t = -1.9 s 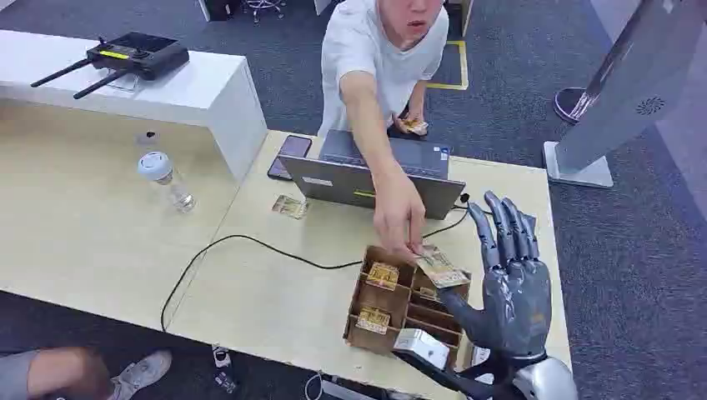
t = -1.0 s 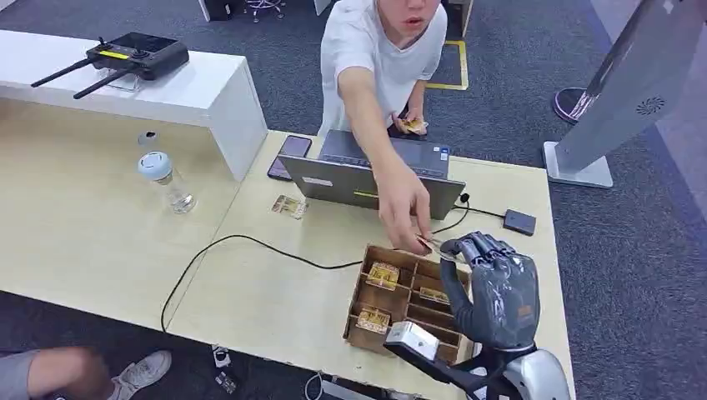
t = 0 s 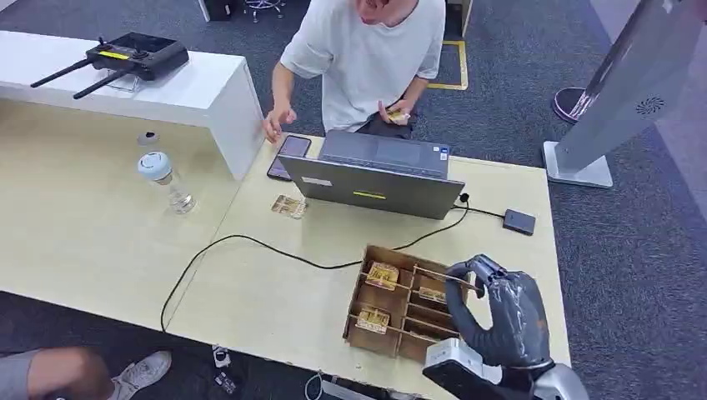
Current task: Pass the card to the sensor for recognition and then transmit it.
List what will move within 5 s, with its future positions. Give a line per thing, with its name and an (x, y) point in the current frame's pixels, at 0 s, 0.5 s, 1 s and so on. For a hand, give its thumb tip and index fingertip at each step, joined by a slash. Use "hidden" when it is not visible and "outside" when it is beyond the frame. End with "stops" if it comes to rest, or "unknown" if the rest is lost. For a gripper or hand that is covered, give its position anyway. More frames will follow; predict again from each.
yellow printed card: (447, 277) (481, 317) (505, 335) (511, 352) (515, 365) (513, 378) (508, 382) (505, 382) (498, 377) (492, 362) (495, 330)
robot hand: (453, 282)/(451, 271) (489, 322)/(492, 304) (515, 337)/(517, 324) (521, 354)/(522, 339) (525, 366)/(526, 351) (523, 378)/(524, 364) (518, 381)/(520, 367) (516, 378)/(518, 365) (509, 373)/(512, 361) (502, 361)/(506, 347) (502, 333)/(506, 318)
human hand on the left: (292, 118)/(281, 136) (294, 129)/(281, 146) (299, 130)/(283, 146) (302, 131)/(285, 145) (305, 131)/(287, 143) (296, 127)/(284, 139) (296, 125)/(286, 139) (301, 125)/(289, 140) (305, 123)/(293, 139) (310, 125)/(297, 140) (307, 128)/(289, 145)
human hand on the right: (390, 110)/(380, 104) (395, 116)/(386, 109) stops

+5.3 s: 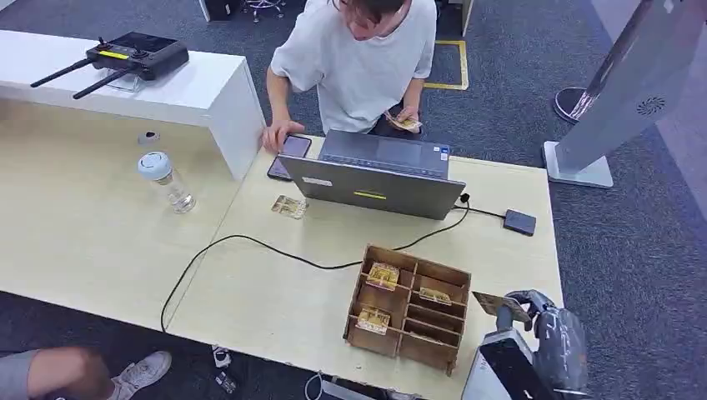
yellow printed card: (502, 306) (508, 284) (492, 262) (465, 246) (426, 193) (403, 132) (397, 112) (392, 112) (387, 113) (389, 115) (398, 119)
robot hand: (505, 312)/(509, 296) (513, 289)/(514, 276) (496, 267)/(495, 254) (467, 252)/(466, 238) (427, 256)/(450, 208) (407, 270)/(454, 189) (428, 298)/(472, 209) (466, 336)/(494, 246) (504, 374)/(516, 283) (513, 385)/(515, 297) (503, 387)/(496, 304)
human hand on the left: (303, 129)/(279, 149) (319, 104)/(306, 120) (396, 146)/(417, 137) (429, 202)/(437, 208) (403, 182)/(406, 197) (390, 122)/(392, 137) (369, 110)/(368, 123) (325, 124)/(322, 138) (281, 139)/(275, 152) (273, 140)/(268, 154) (273, 140)/(269, 153)
human hand on the right: (397, 118)/(387, 114) (397, 117)/(388, 113) (405, 115)/(398, 115) (411, 116)/(404, 115) (409, 117)/(401, 114) (401, 112)/(393, 114) (395, 108)/(386, 111) (391, 108)/(380, 105) (387, 107)/(374, 100) (389, 110)/(375, 101) (396, 113)/(382, 106)

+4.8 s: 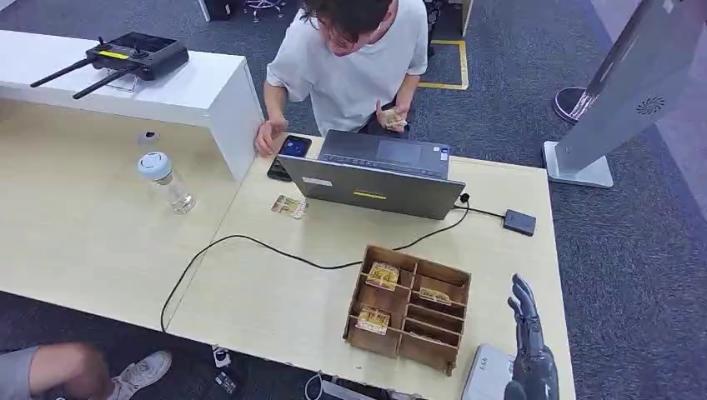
robot hand: (511, 387)/(509, 299) (489, 388)/(477, 312) (484, 389)/(472, 314) (478, 391)/(467, 316) stops
human hand on the left: (273, 140)/(270, 154) (273, 139)/(267, 152) (326, 85)/(325, 87) (380, 30)/(382, 22) (388, 27)/(384, 19) (395, 29)/(391, 19) (400, 67)/(403, 66) (404, 101)/(412, 109) stops
human hand on the right: (393, 112)/(378, 104) (401, 116)/(389, 108) (401, 114)/(388, 108) (401, 112)/(387, 107) (401, 110)/(387, 105) (404, 112)/(389, 106) (405, 110)/(390, 106) (406, 110)/(394, 120) (407, 110)/(396, 124) stops

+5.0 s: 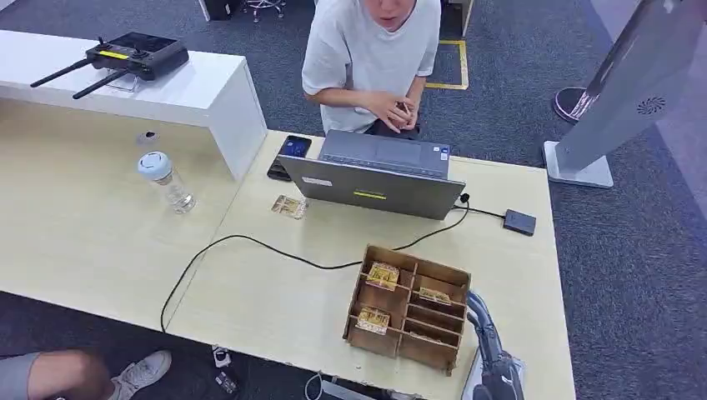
human hand on the left: (403, 101)/(413, 107) (401, 94)/(410, 101) (399, 87)/(407, 94) (399, 91)/(408, 98) (401, 98)/(409, 107) (400, 91)/(409, 98) (399, 84)/(407, 88) (398, 84)/(407, 88) (400, 93)/(409, 101) (402, 99)/(412, 107) (403, 102)/(412, 113)

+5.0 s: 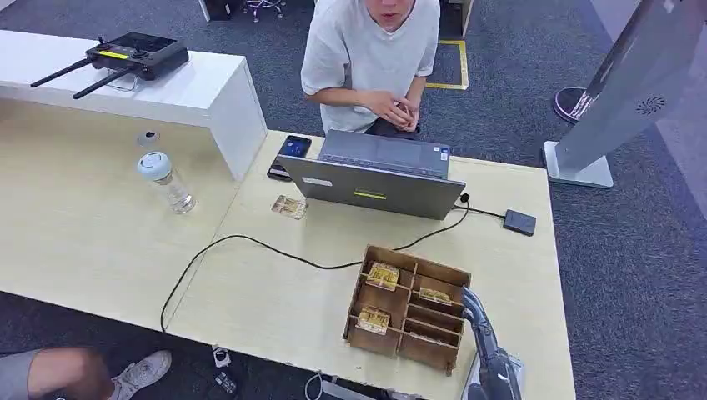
human hand on the left: (403, 102)/(412, 113) (403, 103)/(413, 113) (403, 104)/(414, 114) (403, 104)/(414, 113) (402, 99)/(412, 105) (399, 87)/(407, 87) (402, 102)/(412, 110) stops

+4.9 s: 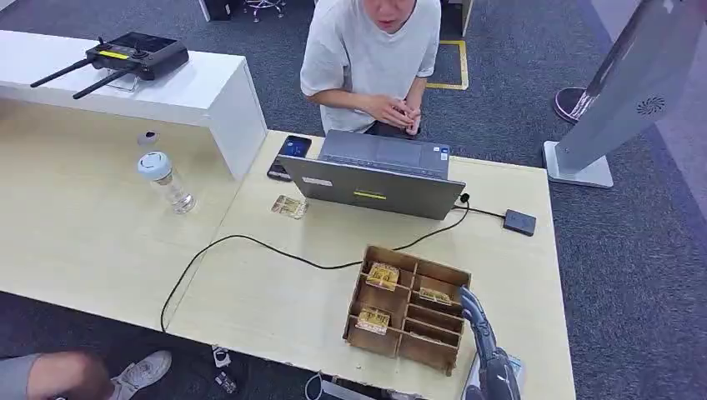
yellow printed card: (404, 113) (403, 109) (384, 109) (380, 104) (378, 105) (377, 112) (377, 108) (379, 108) (382, 110) (384, 104) (389, 110)
human hand on the left: (401, 105)/(413, 115) (399, 93)/(409, 101) (381, 101)/(389, 117) (376, 89)/(384, 96) (373, 88)/(383, 92) (373, 102)/(375, 118) (372, 97)/(376, 112) (375, 95)/(380, 109) (379, 99)/(386, 114) (379, 89)/(388, 93) (386, 101)/(393, 114)
human hand on the right: (411, 113)/(401, 127) (409, 108)/(399, 124) (389, 108)/(383, 124) (385, 110)/(378, 122) (383, 112)/(373, 124) (381, 113)/(373, 127) (381, 112)/(373, 125) (384, 111)/(374, 124) (387, 111)/(380, 125) (389, 112)/(383, 124) (393, 112)/(387, 127)

